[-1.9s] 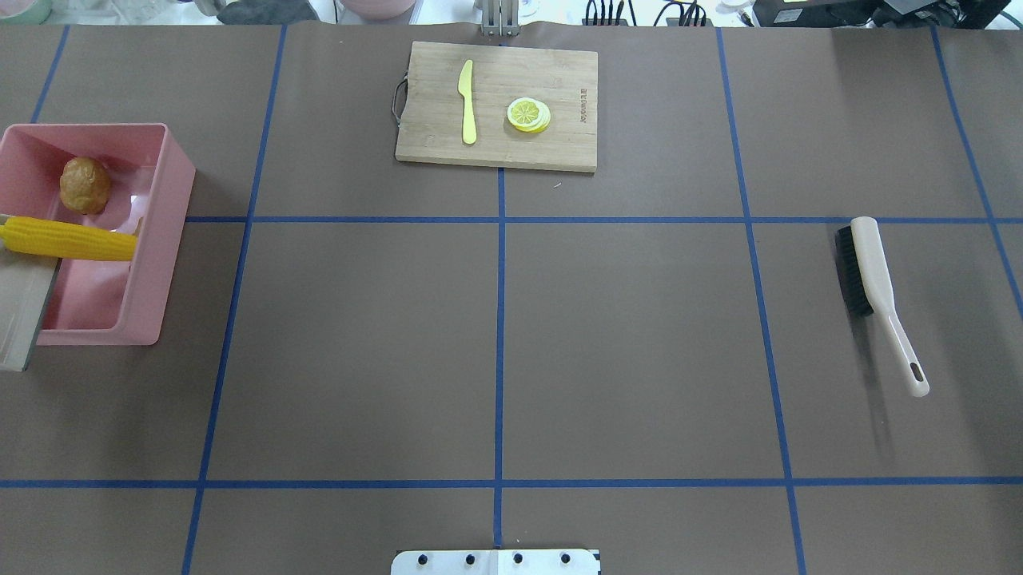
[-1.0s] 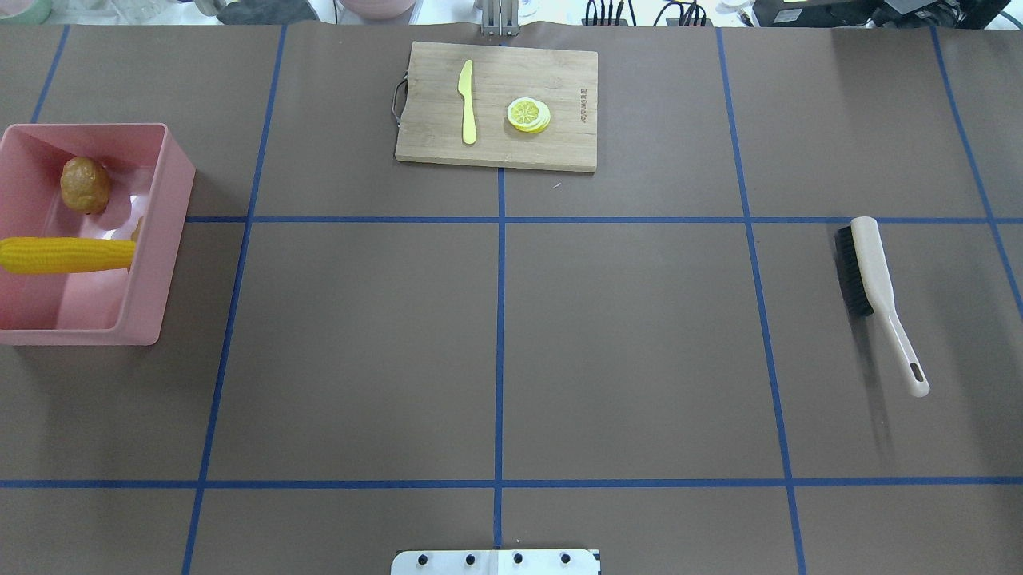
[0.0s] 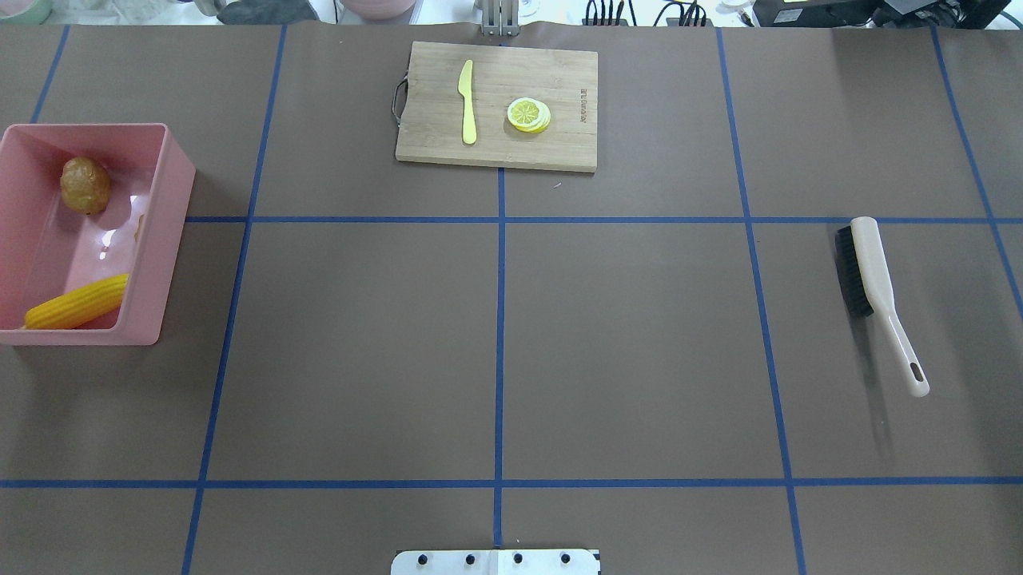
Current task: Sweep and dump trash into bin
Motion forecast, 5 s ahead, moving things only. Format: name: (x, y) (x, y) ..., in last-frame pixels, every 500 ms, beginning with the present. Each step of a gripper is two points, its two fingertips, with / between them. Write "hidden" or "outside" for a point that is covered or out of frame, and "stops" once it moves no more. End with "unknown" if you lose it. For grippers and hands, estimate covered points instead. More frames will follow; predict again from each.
white dustpan: hidden hidden hidden hidden hidden (3, 69) (50, 107) (140, 180) (225, 251) (252, 281) (278, 310)
robot's left gripper: outside outside outside outside outside outside outside outside (120, 292)/(125, 315) (186, 320)/(183, 343) (208, 321)/(201, 342)

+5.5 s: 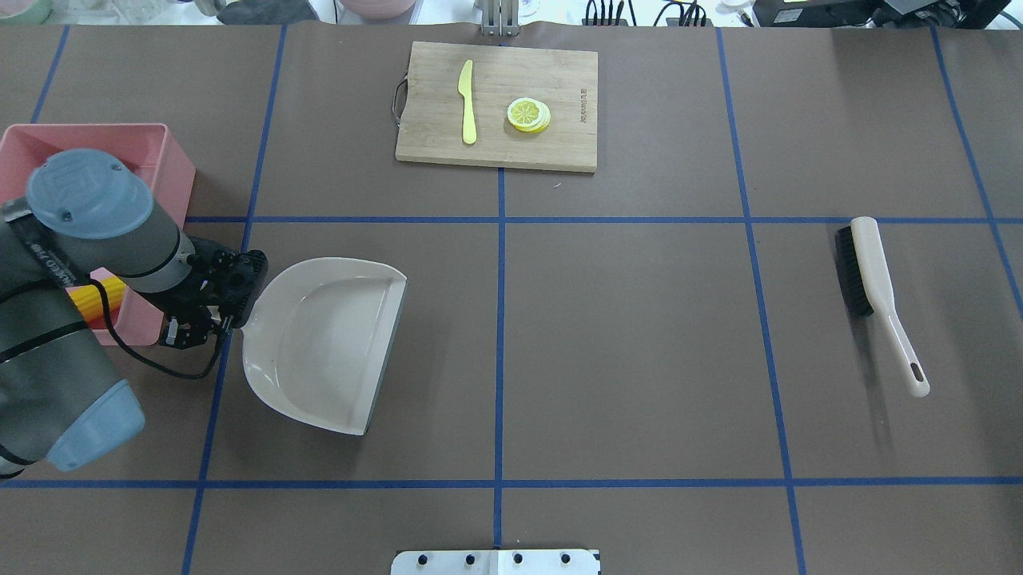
robot's left gripper: (234, 311)/(226, 330) (239, 309)/(231, 328) (240, 297)/(221, 339) (223, 278)/(198, 335) (160, 226)/(141, 287) (48, 145)/(47, 209) outside outside outside outside outside

